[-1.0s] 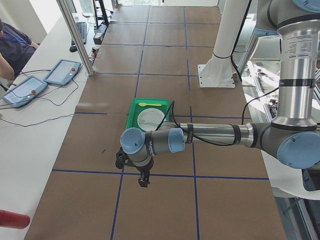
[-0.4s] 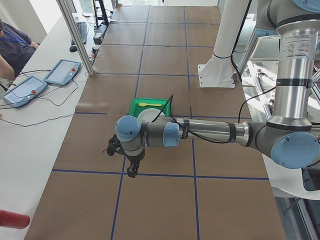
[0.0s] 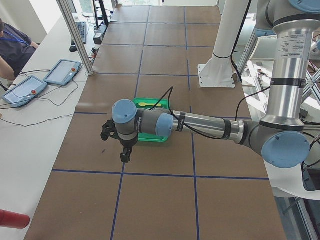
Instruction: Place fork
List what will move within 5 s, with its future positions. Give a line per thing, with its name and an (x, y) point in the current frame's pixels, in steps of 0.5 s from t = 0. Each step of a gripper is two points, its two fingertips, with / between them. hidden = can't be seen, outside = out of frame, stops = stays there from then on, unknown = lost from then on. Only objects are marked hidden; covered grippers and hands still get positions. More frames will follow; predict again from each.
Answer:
pale green plastic fork: hidden (151, 124) (151, 124) (151, 124) (151, 124) (151, 123) (151, 121) (149, 123) (145, 127) (145, 132) (145, 133)
black robot gripper: (124, 163)/(126, 160) (130, 141)/(131, 138) (137, 127)/(138, 125) (143, 126)/(144, 124) (147, 126)/(148, 124) (148, 125)/(149, 123) (148, 124)/(149, 122) (145, 125)/(146, 124) (142, 129)/(143, 128) (140, 133)/(141, 131) (135, 133)/(136, 131)

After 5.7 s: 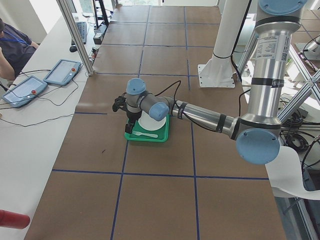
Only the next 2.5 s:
black robot gripper: (128, 134)/(130, 131) (121, 146)/(123, 143) (130, 172)/(132, 169) (134, 181)/(136, 178) stops

